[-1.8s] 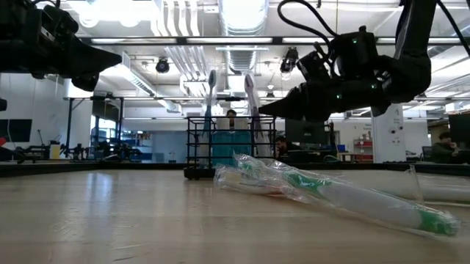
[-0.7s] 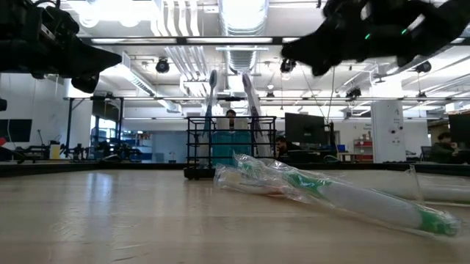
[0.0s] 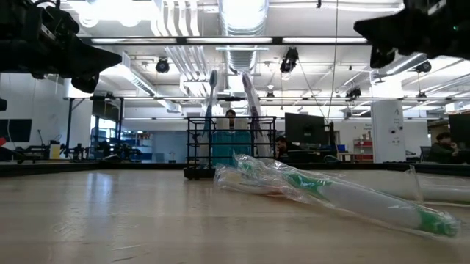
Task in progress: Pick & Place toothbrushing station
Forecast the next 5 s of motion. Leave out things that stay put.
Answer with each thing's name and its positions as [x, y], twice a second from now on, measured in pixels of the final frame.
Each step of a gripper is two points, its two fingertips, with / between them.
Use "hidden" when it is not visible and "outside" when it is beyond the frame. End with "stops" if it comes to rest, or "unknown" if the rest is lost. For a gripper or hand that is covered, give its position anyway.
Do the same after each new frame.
blue and white wrapped toothbrush: [320, 177] [320, 177] [320, 177] [320, 177] [320, 177] [320, 177] [320, 177] [320, 177] [320, 177] [320, 176] [315, 163]
robot's left gripper: [119, 64]/[118, 64] [119, 64]/[118, 63] [121, 72]/[120, 72] [120, 75]/[120, 74] [120, 75]/[120, 75] stops
robot's right gripper: [354, 25]/[354, 26] [363, 30]/[363, 30] [362, 39]/[362, 40] [348, 29]/[348, 29] [297, 66]/[297, 66] [261, 130]/[261, 130] [279, 147]/[286, 148] [270, 155]/[281, 155] [276, 171]/[287, 172] [286, 185]/[296, 186] [301, 194]/[307, 193]

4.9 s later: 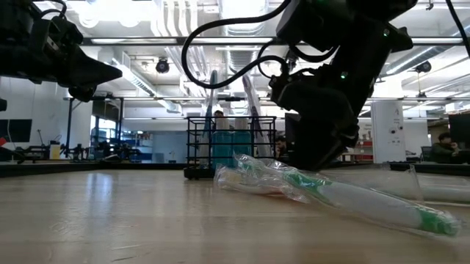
blue and white wrapped toothbrush: [320, 175] [293, 113] [265, 50] [244, 9] [237, 3] [236, 3] [234, 3] [234, 3] [216, 3] [170, 3] [123, 4]
robot's left gripper: [118, 78]/[118, 78] [118, 78]/[118, 77] [118, 59]/[118, 58] [130, 38]/[124, 31] [160, 13]/outside [200, 9]/outside outside outside outside outside outside
robot's right gripper: [299, 193]/[306, 192] [298, 174]/[298, 174] [258, 73]/[258, 74] outside outside outside outside outside outside outside outside

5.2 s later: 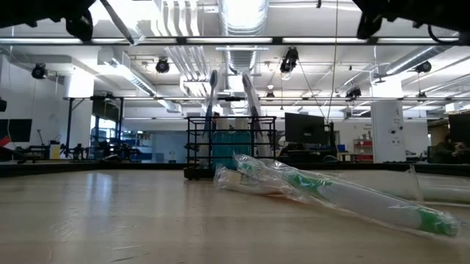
blue and white wrapped toothbrush: [105, 4] [107, 23] [109, 43] [109, 48] [114, 14] [153, 27] [189, 52] [201, 79] [207, 106] [207, 114] [206, 115]
robot's left gripper: outside [109, 20]/[107, 18] [111, 37]/[109, 36] [111, 40]/[110, 38] [113, 7]/[112, 5] [167, 19]/[167, 18] [196, 39]/[195, 38] [206, 68]/[206, 67] [213, 93]/[213, 92] [215, 107]/[215, 106] [215, 102]/[214, 99]
robot's right gripper: outside [360, 2]/[360, 3] [354, 14]/[354, 14] [353, 16]/[353, 16] [356, 8]/[355, 8] stops

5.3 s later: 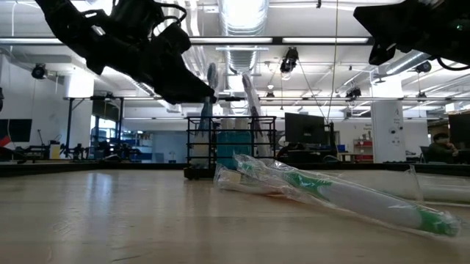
robot's left gripper: [215, 94]/[213, 87] [187, 39]/[177, 24] [129, 22]/[124, 16] [110, 41]/[110, 41] [112, 66]/[112, 66] [113, 67]/[113, 67] [114, 69]/[113, 68] [114, 68]/[113, 67] [114, 71]/[113, 71] stops
robot's right gripper: [355, 11]/[354, 11] [354, 13]/[354, 13] [354, 13]/[354, 14] [354, 14]/[354, 14] [353, 17]/[353, 17] [352, 18]/[352, 18] [352, 18]/[352, 18] [319, 13]/[319, 13] [335, 49]/[335, 49] [394, 136]/[382, 141] [393, 200]/[369, 194]

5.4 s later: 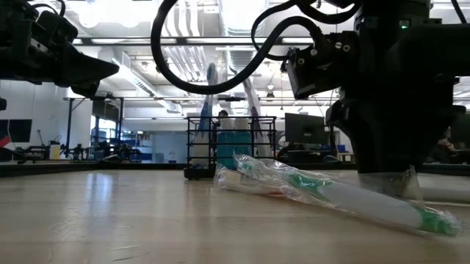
green and white wrapped toothbrush: [402, 191] [398, 163] [363, 120] [322, 72] [281, 25] [253, 20] [231, 16] [231, 18] [232, 17] [234, 16] [247, 35]
green and white wrapped toothbrush: [339, 196] [311, 205] [304, 207] stops
robot's left gripper: [114, 72]/[113, 72] [113, 73]/[113, 73] [114, 71]/[113, 70] [117, 61]/[111, 55] [126, 34]/[112, 18] [167, 2]/outside outside outside outside outside [248, 3]/[247, 2]
robot's right gripper: [394, 218]/[377, 210] [388, 183]/[387, 183] [346, 83]/[346, 84] [312, 6]/[311, 7] [273, 14]/[273, 14] [231, 6]/[231, 6] [226, 9]/[226, 10] [227, 14]/[227, 14] [227, 14]/[227, 14] outside outside

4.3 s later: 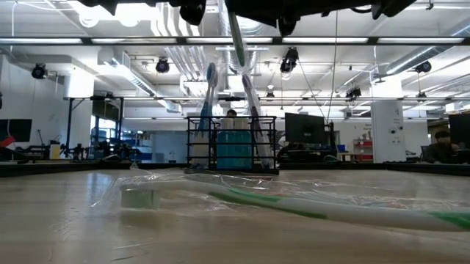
green and white wrapped toothbrush: [232, 15] [236, 18] [262, 62] [265, 92] [265, 101] [264, 106] [267, 114] stops
robot's left gripper: outside outside [260, 30]/[261, 30] [266, 63]/[267, 63] [268, 70]/[268, 69] [265, 59]/[269, 51] [247, 9]/outside outside [111, 43]/[111, 43] [112, 69]/[112, 69] [112, 70]/[112, 69]
robot's right gripper: [229, 7]/[231, 10] outside [315, 8]/[315, 8] [317, 4]/[317, 5] [317, 5]/[317, 5] [316, 6]/[316, 6] [316, 8]/[316, 8] [317, 9]/[317, 9] [318, 8]/[317, 9] [320, 13]/[320, 14] [345, 12]/[344, 12]

